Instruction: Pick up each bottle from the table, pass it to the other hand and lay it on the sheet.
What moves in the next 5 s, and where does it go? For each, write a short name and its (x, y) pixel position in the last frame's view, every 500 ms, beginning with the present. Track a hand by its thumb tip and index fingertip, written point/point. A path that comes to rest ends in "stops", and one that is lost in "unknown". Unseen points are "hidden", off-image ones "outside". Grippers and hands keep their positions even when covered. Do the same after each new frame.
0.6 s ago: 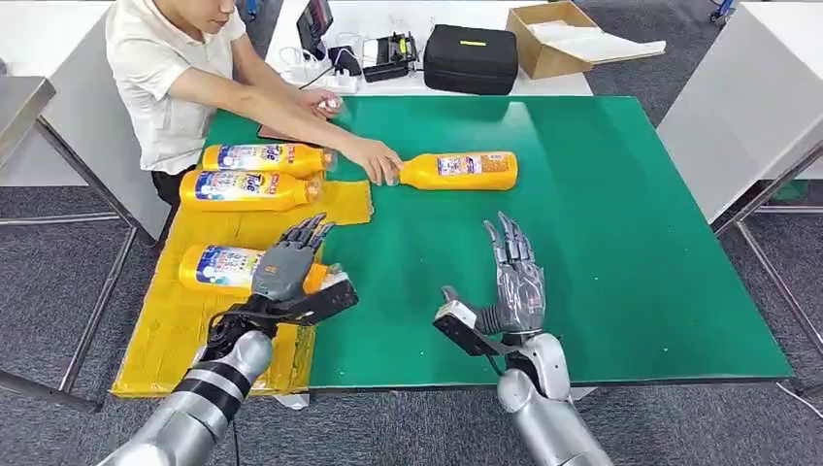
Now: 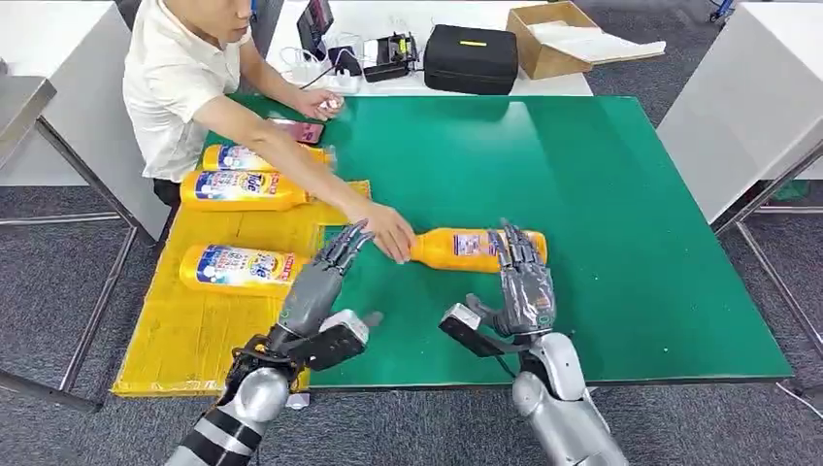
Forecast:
orange detergent bottle: (473, 250) (481, 255) (490, 261) (496, 266) (495, 267) (494, 263) (475, 263) (437, 265) (399, 274) (363, 286) (346, 287)
orange detergent bottle: (259, 270) (252, 256) (246, 241) (240, 229) stops
left robot hand: (381, 315)/(374, 233) (394, 336)/(383, 249) (407, 357)/(392, 265) (418, 373)/(399, 277) (421, 374)/(403, 281) (424, 372)/(408, 277) (408, 344)/(387, 267) (392, 323)/(354, 258) (387, 316)/(340, 251) (384, 306)/(336, 246) (373, 293)/(322, 251)
right robot hand: (469, 297)/(492, 233) (482, 295)/(504, 230) (494, 293)/(515, 227) (504, 292)/(523, 228) (506, 290)/(523, 234) (510, 286)/(525, 240) (496, 296)/(507, 249) (457, 310)/(467, 255) (420, 322)/(427, 262) (390, 336)/(393, 271) (383, 341)/(387, 268)
human hand on the left: (414, 238)/(409, 256) (367, 225)/(364, 249) (320, 211)/(320, 242) (284, 161)/(292, 177) (273, 91)/(277, 83) (278, 70)/(282, 60) (275, 98)/(281, 99) (285, 120)/(297, 129) (294, 122)/(310, 132) (291, 125)/(310, 137) (287, 124)/(301, 135)
human hand on the right: (336, 98)/(339, 109) (336, 98)/(340, 109) (337, 98)/(340, 108) (337, 98)/(341, 108) (289, 55)/(300, 56) (282, 47)/(292, 51) (269, 58)/(266, 64) (263, 53)/(254, 59) (268, 49)/(259, 55) (269, 56)/(259, 62) (265, 59)/(254, 64)

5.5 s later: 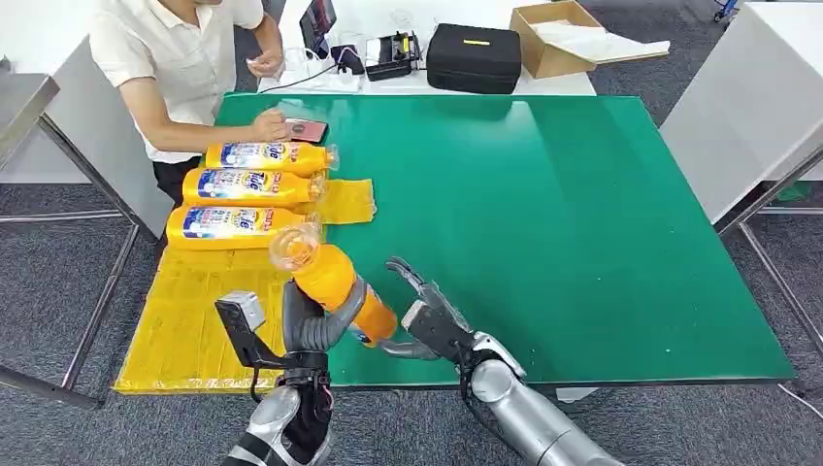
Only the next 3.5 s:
orange detergent bottle: (334, 286) (319, 287) (283, 303) (272, 298) stops
left robot hand: (361, 279)/(306, 260) (347, 321)/(339, 255) (321, 322)/(313, 270) (325, 312)/(317, 263) (343, 304)/(333, 257) (361, 320)/(351, 258) (378, 336)/(370, 260) (392, 349)/(385, 261)
right robot hand: (382, 345)/(388, 263) (415, 337)/(440, 261) (425, 325)/(452, 252) (418, 323)/(446, 250) (419, 318)/(447, 246) (427, 314)/(457, 245) (435, 310)/(468, 245) (441, 306)/(476, 245)
human hand on the left: (283, 121)/(291, 131) (283, 121)/(291, 131) (284, 121)/(292, 131) (286, 122)/(294, 132) (288, 118)/(297, 127) (287, 91)/(295, 94) (286, 63)/(293, 60) (285, 41)/(292, 33)
human hand on the right: (260, 60)/(248, 64) (266, 57)/(255, 59) (274, 53)/(263, 57) (277, 55)/(267, 58) (279, 55)/(270, 59) (280, 46)/(276, 52) (281, 38)/(283, 44) (282, 31)/(288, 39)

